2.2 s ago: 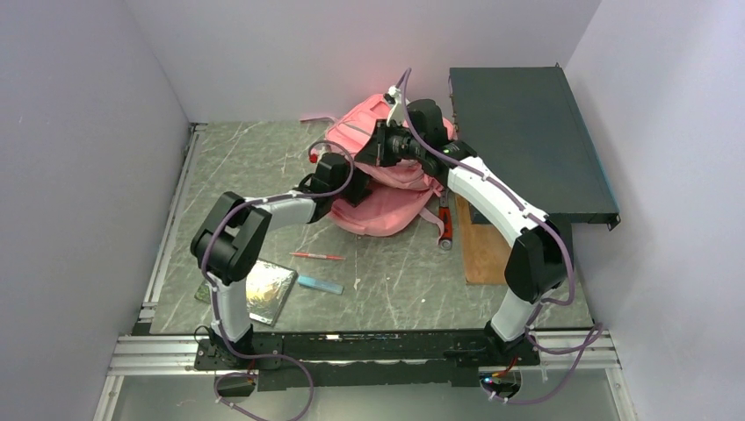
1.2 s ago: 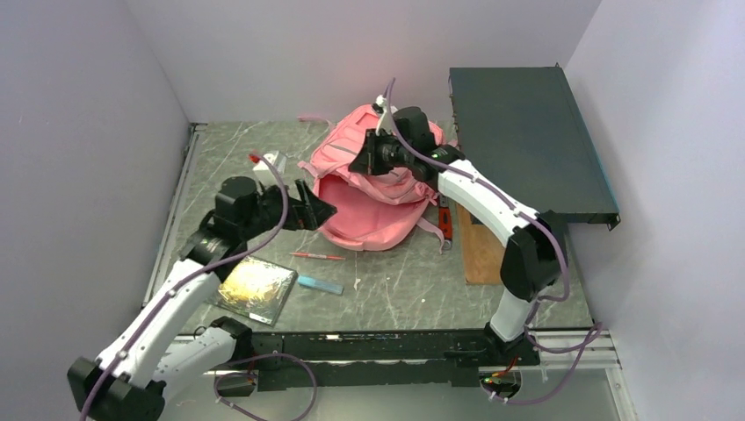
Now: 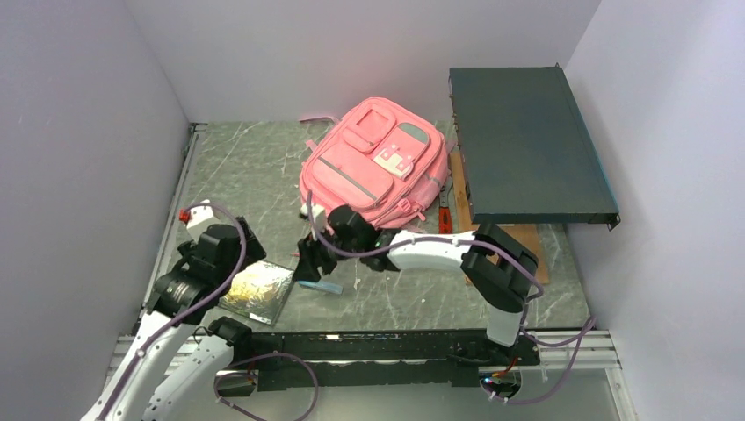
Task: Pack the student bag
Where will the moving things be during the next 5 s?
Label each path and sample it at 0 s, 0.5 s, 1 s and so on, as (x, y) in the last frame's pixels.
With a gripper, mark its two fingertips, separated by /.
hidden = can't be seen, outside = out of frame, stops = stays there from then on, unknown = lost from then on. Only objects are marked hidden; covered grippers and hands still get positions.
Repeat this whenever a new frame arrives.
green and yellow book: (248, 287) (243, 282) (249, 272) (258, 258) (262, 258) (265, 259) (265, 259) (266, 259) (268, 258) (271, 256) (273, 254)
thin red pen: hidden (317, 256) (318, 255) (324, 247) hidden hidden hidden (328, 235) stops
robot's left gripper: (220, 259)/(255, 242) (192, 241)/(227, 221) (188, 254)/(222, 233) (220, 255)/(252, 236) (236, 261)/(265, 240) (250, 286)/(268, 263) (256, 291)/(275, 267) (261, 288)/(278, 265) (261, 287)/(278, 265) (259, 290)/(276, 269) (271, 280)/(289, 259)
robot's right gripper: (293, 278)/(302, 268) (263, 331)/(271, 305) (263, 320)/(271, 293) (278, 285)/(291, 268) (290, 267)/(306, 252) (293, 253)/(306, 247) (292, 241)/(307, 232) (293, 244)/(305, 238) (295, 246)/(306, 240) (295, 238)/(297, 237) (295, 237)/(298, 235)

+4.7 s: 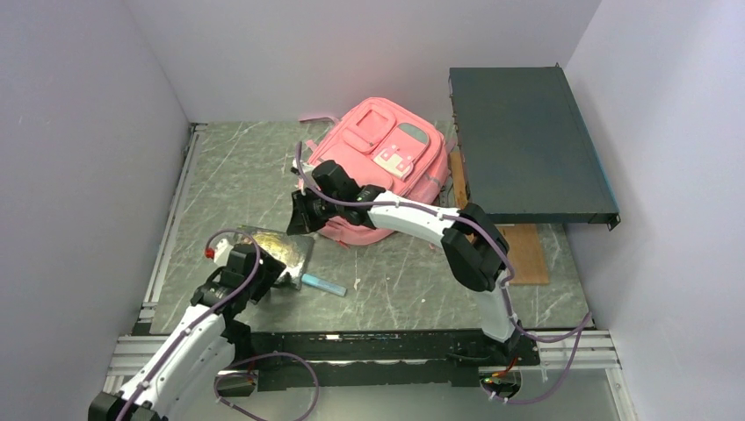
green and yellow book: (272, 256) (273, 253) (271, 252) (272, 251) (274, 251) (276, 249) (292, 239) (309, 231) stops
light blue highlighter: (324, 285) (326, 285) (326, 285) (326, 285) (326, 285) (326, 285) (333, 287) (340, 290) stops
robot's left gripper: (266, 285)/(283, 265) (267, 278)/(287, 255) (256, 288)/(276, 265) (259, 284)/(278, 261) (259, 284)/(277, 261) (267, 277)/(279, 261) (279, 268)/(292, 254) (300, 256)/(312, 243) stops
robot's right gripper: (288, 233)/(289, 232) (299, 235)/(312, 229) (285, 231)/(300, 221) (280, 237)/(295, 227) (280, 242)/(291, 235) (292, 229)/(297, 228) (304, 227)/(312, 224) (321, 225)/(339, 217) (337, 248)/(359, 243) (329, 246)/(343, 248) (329, 242)/(343, 247)

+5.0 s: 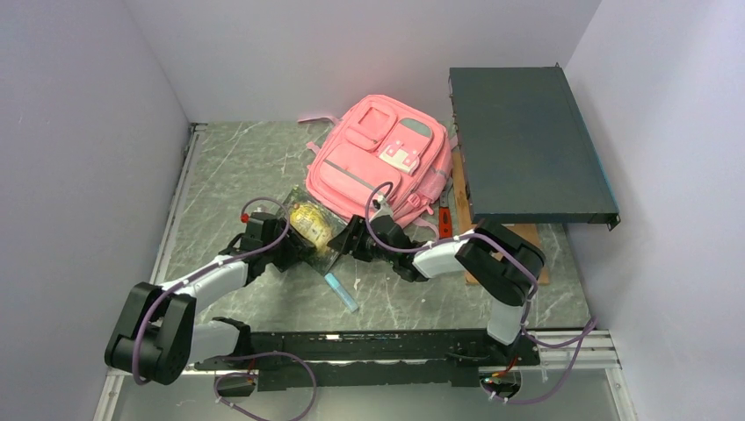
green and yellow book: (311, 229) (311, 228) (307, 222) (306, 218) (335, 248) (295, 251) (226, 243) (214, 251) (228, 257) (249, 261) (270, 259)
robot's left gripper: (299, 258)/(313, 245) (300, 257)/(313, 245) (294, 256)/(312, 243) (255, 215)/(287, 215) (286, 221)/(309, 240) (314, 249)/(315, 252) (216, 235)/(221, 234) (207, 254)/(211, 253) (220, 259)/(225, 258) (241, 261)/(245, 260) (264, 258)/(267, 256)
robot's right gripper: (329, 243)/(343, 247) (325, 242)/(336, 245) (324, 239)/(326, 240) (333, 228)/(335, 227) (376, 254)/(375, 251) (379, 256)/(379, 252) (348, 216)/(362, 200) (334, 217)/(351, 204) (337, 216)/(348, 207) (340, 209)/(341, 207) (328, 198)/(339, 190)

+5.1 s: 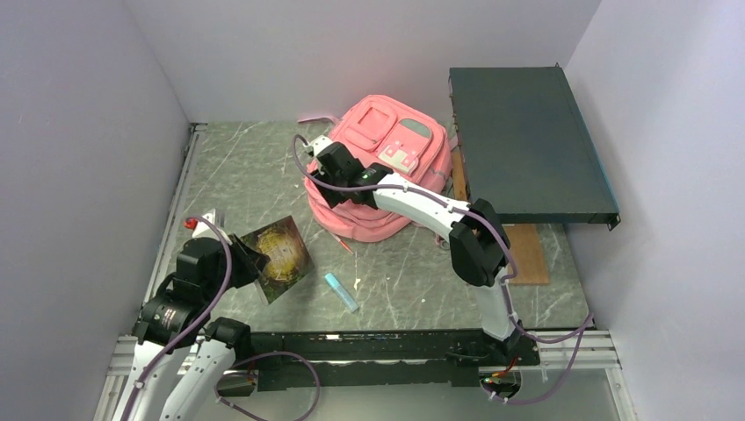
green and yellow book: (275, 258) (276, 258) (289, 255) (299, 252) (302, 250) (307, 248) (334, 225) (339, 194) hidden (367, 169) (353, 171)
robot's left gripper: (264, 258)/(267, 256) (265, 258)/(268, 256) (276, 257)/(279, 255) (285, 247)/(288, 246) (286, 247)/(289, 246) (291, 246)/(294, 245) (315, 227)/(316, 225) (327, 192)/(328, 190) (358, 162)/(360, 158) (351, 191)/(366, 169) (320, 211)/(340, 198)
robot's right gripper: (327, 198)/(340, 189) (326, 209)/(332, 204) (328, 201)/(329, 200) (328, 192)/(329, 191) (331, 187)/(332, 187) (329, 187)/(329, 187) (327, 167)/(327, 167) (324, 165)/(324, 165) (327, 158)/(327, 158) (342, 155)/(342, 155) (339, 160)/(339, 160)

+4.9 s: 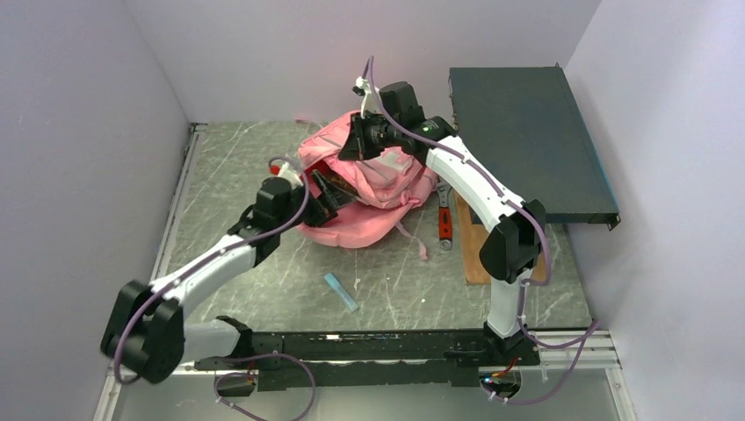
robot's left gripper: (335, 212)/(353, 197) (301, 215)/(320, 207) (297, 229)/(316, 219) (282, 218)/(303, 212) (275, 227)/(298, 221) (291, 255)/(312, 244) (308, 247)/(325, 234) (306, 222)/(306, 222) (306, 223)/(306, 223) (304, 245)/(314, 239) (307, 246)/(318, 238)
robot's right gripper: (342, 156)/(342, 156) (347, 160)/(347, 160) (353, 165)/(353, 165) (340, 206)/(340, 206) (336, 215)/(336, 215) (326, 195)/(326, 195) (342, 196)/(357, 187) (394, 223)/(409, 214) (413, 233)/(428, 224) (418, 232)/(431, 222) (416, 226)/(418, 224)

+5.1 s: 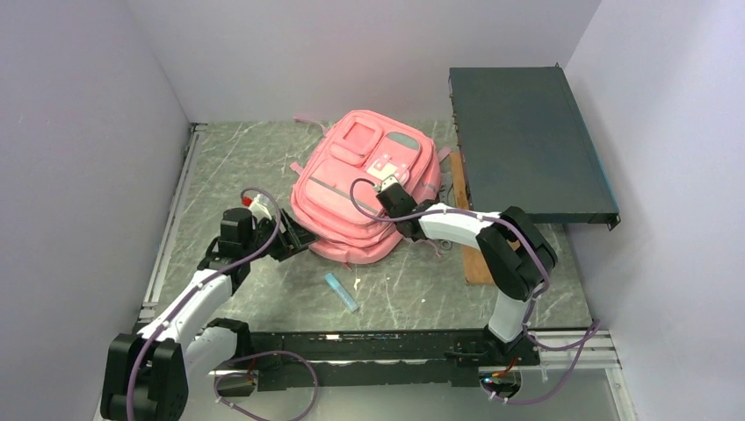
pink backpack: (365, 186) (355, 182) (352, 185) stops
robot's left gripper: (307, 245)/(319, 237) (305, 240)/(317, 233) (312, 242)/(321, 234) (312, 235)/(325, 229) (304, 243)/(320, 240) (329, 253)/(347, 251) (336, 249)/(349, 249) (339, 247)/(339, 247) (328, 250)/(334, 251) (341, 247)/(358, 245) (339, 251)/(353, 248)
robot's right gripper: (414, 224)/(416, 223) (398, 222)/(398, 222) (367, 247)/(368, 247) (341, 255)/(342, 254) (342, 246)/(356, 238) (368, 238)/(384, 234) (372, 240)/(389, 236) (367, 240)/(384, 236) (360, 239)/(376, 238) (364, 236)/(380, 236) (366, 238)/(381, 237)

